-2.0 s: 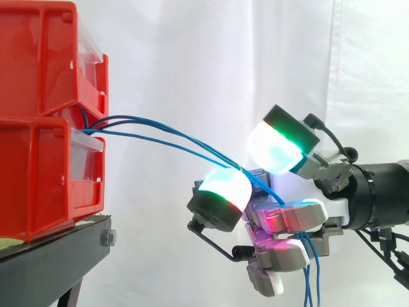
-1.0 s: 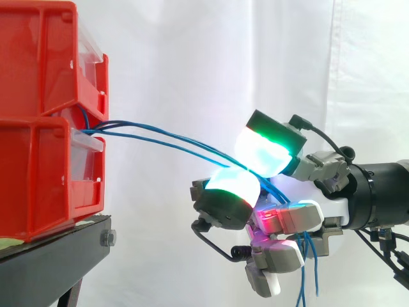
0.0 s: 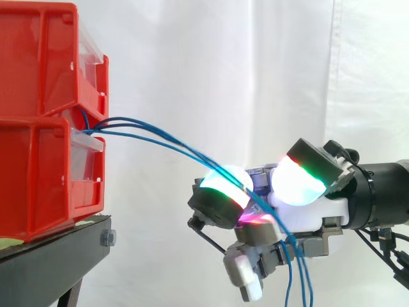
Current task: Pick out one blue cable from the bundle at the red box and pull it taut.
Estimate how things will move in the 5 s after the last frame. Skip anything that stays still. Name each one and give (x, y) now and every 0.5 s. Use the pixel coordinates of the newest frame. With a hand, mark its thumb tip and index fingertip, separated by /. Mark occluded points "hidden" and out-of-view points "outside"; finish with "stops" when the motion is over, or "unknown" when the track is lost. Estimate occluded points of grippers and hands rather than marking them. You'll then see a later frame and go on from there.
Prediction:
single blue cable: (224, 176) (220, 175) (221, 177) (223, 173) (220, 152) (212, 147) (215, 168) (213, 170) (212, 178) (210, 174) (208, 167)
banded blue cable bundle: (227, 175) (79, 208) (96, 207) stops
robot hand: (283, 194)/(236, 172) (253, 165)/(228, 173) (230, 148)/(226, 175) (225, 142)/(219, 172) (222, 124)/(211, 152) (219, 123)/(206, 152) (217, 159)/(208, 173) (209, 160)/(203, 176) (213, 170)/(199, 178) (210, 163)/(199, 179) (205, 150)/(199, 179)

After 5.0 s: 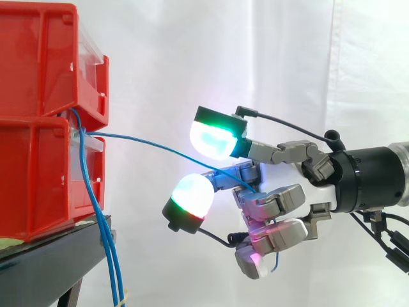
single blue cable: (208, 167) (209, 174) (210, 176) (211, 172) (212, 168) (217, 168) (221, 169) (229, 161) (238, 151) (241, 140) (233, 122)
banded blue cable bundle: (96, 207) (96, 207) (96, 207) (96, 207) (95, 207) (94, 207) (93, 207) (110, 212) (127, 214) (123, 212) (106, 205)
robot hand: (205, 150)/(199, 179) (211, 165)/(200, 179) (215, 172)/(201, 177) (217, 168)/(201, 171) (218, 164)/(202, 167) (220, 162)/(204, 166) (220, 161)/(206, 166) (255, 162)/(240, 166) (288, 160)/(273, 164) (278, 147)/(263, 150) (260, 129)/(243, 130)

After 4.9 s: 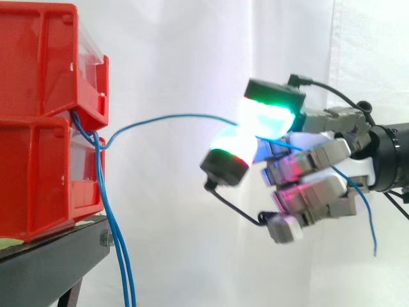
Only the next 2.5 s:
single blue cable: (234, 123) (230, 118) (227, 112) (224, 108) stops
banded blue cable bundle: (107, 205) (104, 205) (100, 204) stops
robot hand: (259, 130)/(243, 130) (261, 128)/(243, 127) (262, 126)/(243, 124) stops

